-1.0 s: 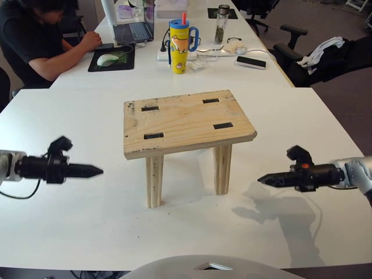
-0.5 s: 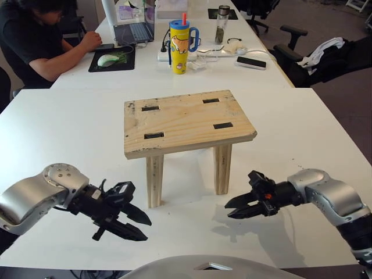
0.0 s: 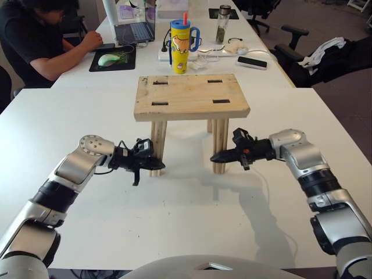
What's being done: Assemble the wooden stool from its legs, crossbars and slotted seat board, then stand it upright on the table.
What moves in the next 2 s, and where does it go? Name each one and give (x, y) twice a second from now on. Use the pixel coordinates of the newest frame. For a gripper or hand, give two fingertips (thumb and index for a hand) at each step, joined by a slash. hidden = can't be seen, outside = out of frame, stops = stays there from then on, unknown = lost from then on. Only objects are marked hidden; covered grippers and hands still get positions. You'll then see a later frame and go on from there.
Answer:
wooden stool: (189, 115) (182, 76) stops
left gripper: (163, 164)/(165, 167) (150, 109)/(155, 114) (123, 121)/(127, 125) (116, 105)/(119, 109) (132, 96)/(135, 100)
right gripper: (212, 158)/(210, 160) (216, 106)/(213, 112) (247, 110)/(242, 112) (239, 105)/(235, 106) (223, 97)/(219, 98)
human hand on the left: (99, 40)/(102, 43) (99, 40)/(103, 44) (101, 41)/(105, 44) (105, 49)/(112, 48) (108, 53)/(116, 53)
human hand on the right: outside outside outside (74, 27)/(76, 33) (103, 28)/(108, 29)

